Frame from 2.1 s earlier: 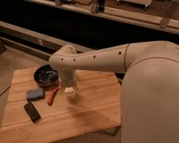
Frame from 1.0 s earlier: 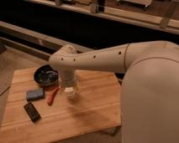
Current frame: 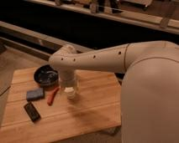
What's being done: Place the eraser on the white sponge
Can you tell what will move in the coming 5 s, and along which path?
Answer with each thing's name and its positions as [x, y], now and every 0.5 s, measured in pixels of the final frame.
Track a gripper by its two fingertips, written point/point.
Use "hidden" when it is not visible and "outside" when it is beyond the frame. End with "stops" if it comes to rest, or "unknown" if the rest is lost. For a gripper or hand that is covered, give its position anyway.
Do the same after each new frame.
robot's right gripper: [62, 94]/[80, 92] [56, 87]/[74, 87] [51, 86]/[69, 84] [51, 84]/[69, 77] [46, 87]/[64, 79] [46, 86]/[64, 78] [36, 80]/[54, 72] [33, 88]/[52, 79] [28, 93]/[46, 82] [19, 96]/[36, 83] [18, 100]/[35, 87]

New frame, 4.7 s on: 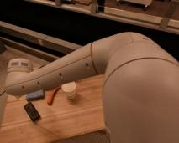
black rectangular eraser: [32, 112] [32, 112] [32, 112] [32, 112] [32, 112] [32, 112] [32, 112] [32, 112] [32, 111] [33, 109] [34, 107]
robot's right gripper: [17, 98]/[34, 84] [19, 102]/[36, 88] [20, 105]/[36, 91] [20, 110]/[36, 96] [21, 115]/[36, 101] [20, 117]/[35, 103] [21, 116]/[36, 103] [23, 115]/[38, 102] [22, 116]/[37, 103] [27, 111]/[32, 106] [29, 108]/[30, 107]

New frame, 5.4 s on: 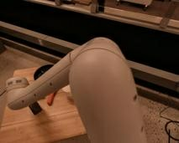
black rectangular eraser: [34, 105] [36, 99] [31, 96] [28, 92] [29, 88] [27, 87] [27, 87] [29, 88] [30, 89] [31, 90] [32, 91]
robot's right gripper: [31, 101]/[32, 100] [34, 95]/[35, 94] [27, 93]/[28, 92] [25, 89]/[26, 88] [26, 83]/[28, 82] [23, 83]/[25, 82] [24, 84]/[25, 83] [26, 85]/[27, 84] [27, 86]/[28, 85] [29, 87]/[30, 86] [29, 89]/[31, 88]

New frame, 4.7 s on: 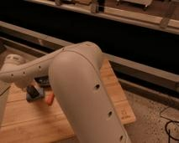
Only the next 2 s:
robot's right gripper: [29, 88]/[30, 87] [30, 89]/[31, 88] [26, 91]/[33, 86] [24, 93]/[36, 84] [23, 94]/[37, 84]

